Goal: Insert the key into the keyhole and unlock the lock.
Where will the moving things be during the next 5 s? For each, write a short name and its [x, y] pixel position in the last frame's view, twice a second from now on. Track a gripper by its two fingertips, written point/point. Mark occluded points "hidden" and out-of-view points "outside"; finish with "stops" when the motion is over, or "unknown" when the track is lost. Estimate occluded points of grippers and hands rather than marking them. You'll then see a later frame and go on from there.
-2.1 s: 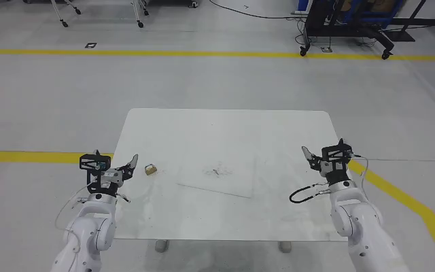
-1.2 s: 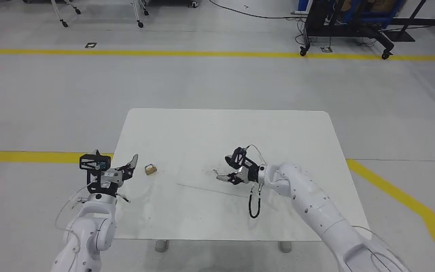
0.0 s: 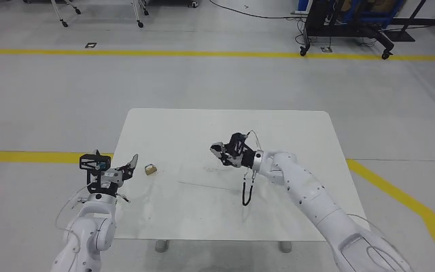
small silver key: [211, 149] [222, 146] [247, 137] [229, 142] [210, 146] [202, 148] [201, 149] [200, 150] [198, 150] [201, 158] [213, 180]
robot's left gripper: [98, 152]/[142, 157] [99, 152]/[142, 157] [153, 153]/[171, 151] [190, 157]/[186, 148] [197, 153]/[193, 150] [199, 150]/[198, 149] [200, 152]/[201, 151] [200, 151]/[200, 151] [191, 146]/[191, 146] [201, 162]/[201, 162] [211, 180]/[211, 180]
robot's right gripper: [210, 149]/[210, 148] [221, 143]/[221, 143] [250, 129]/[250, 129] [228, 136]/[228, 136] [211, 138]/[211, 138] [203, 139]/[203, 139] [203, 141]/[203, 141] [202, 143]/[202, 143] [205, 146]/[204, 145] [217, 165]/[220, 154] [217, 180]/[218, 175]

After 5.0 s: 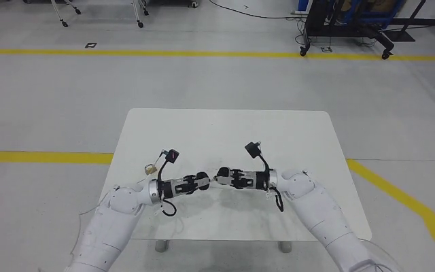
small silver key: [213, 180] [214, 184] [222, 179] [231, 172] [240, 165] [242, 163] [242, 163] [242, 163] [242, 163] [239, 153] [238, 148]
brass padlock: [150, 169] [150, 169] [150, 169] [150, 169] [150, 169] [150, 169] [150, 169] [150, 169] [149, 167] [156, 150] [153, 137]
robot's left gripper: [211, 180]/[211, 180] [212, 184]/[212, 185] [212, 183]/[212, 183] [192, 161]/[193, 169] [148, 145]/[165, 156] [132, 145]/[153, 168] [147, 159]/[158, 178] [151, 166]/[151, 167] [151, 161]/[151, 161] [159, 149]/[159, 149] [156, 128]/[156, 128]
robot's right gripper: [217, 180]/[218, 175] [216, 183]/[216, 181] [215, 185]/[215, 185] [233, 170]/[233, 170] [244, 163]/[244, 163] [244, 163]/[244, 163] [244, 163]/[244, 163] [244, 163]/[244, 163] [244, 163]/[244, 163] [241, 156]/[241, 156] [240, 149]/[240, 149]

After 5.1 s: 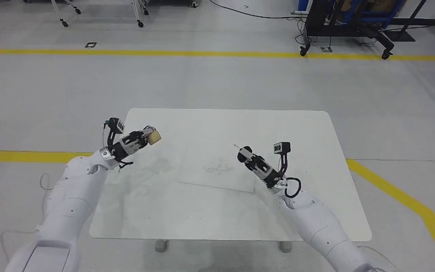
small silver key: [238, 148] [222, 143] [222, 140] [217, 143] [213, 154] [208, 162] [207, 165] [207, 161] [206, 160] [205, 160] [204, 157]
brass padlock: [152, 135] [192, 143] [191, 143] [193, 149] [198, 153] stops
robot's left gripper: [156, 129]/[156, 128] [197, 139]/[197, 139] [193, 141]/[193, 141] [201, 147]/[201, 146] [203, 153]/[203, 152] stops
robot's right gripper: [240, 149]/[240, 149] [224, 145]/[224, 145] [226, 141]/[226, 141] [216, 149]/[216, 148] [210, 157]/[210, 157] [213, 163]/[213, 163] [207, 161]/[207, 161] [209, 159]/[209, 159] [209, 159]/[209, 159] [207, 159]/[207, 159] [207, 157]/[206, 156]

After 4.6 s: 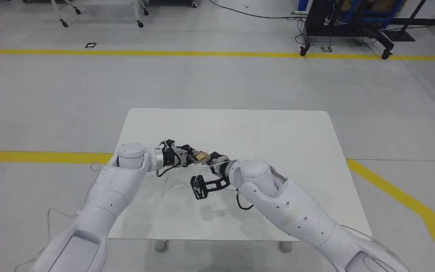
small silver key: [204, 160] [203, 156] [202, 152] [204, 149] [205, 150] [205, 150] [208, 148] [202, 150] [199, 145] [197, 139] [200, 138]
brass padlock: [200, 156] [198, 152] [196, 148] [198, 145] [199, 146] [200, 146] [202, 142] [198, 142] [195, 138] [193, 132] [195, 132]
robot's left gripper: [204, 154]/[204, 153] [205, 153]/[205, 152] [200, 144]/[200, 144] [200, 142]/[200, 142] [201, 143]/[201, 143] [202, 144]/[202, 143] [202, 138]/[202, 138] [201, 137]/[201, 136] [196, 127]/[196, 127] stops
robot's right gripper: [206, 159]/[206, 159] [208, 161]/[205, 153] [210, 174]/[205, 137] [211, 165]/[214, 141] [208, 159]/[209, 145] [208, 150]/[208, 150] [213, 150]/[213, 150] [210, 153]/[214, 145] [204, 162]/[227, 129] [197, 149]/[208, 136] [196, 146]/[203, 136]

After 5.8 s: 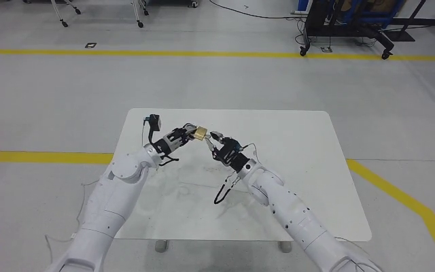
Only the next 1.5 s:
small silver key: [206, 136] [214, 159] [216, 174] [216, 174]
brass padlock: [198, 133] [208, 153] [213, 167] [213, 167]
robot's left gripper: [197, 126]/[197, 126] [210, 151]/[210, 151] [204, 165]/[220, 156] [181, 124]/[204, 131]
robot's right gripper: [206, 138]/[212, 132] [231, 141]/[264, 118] [231, 141]/[264, 118] [250, 123]/[286, 108]

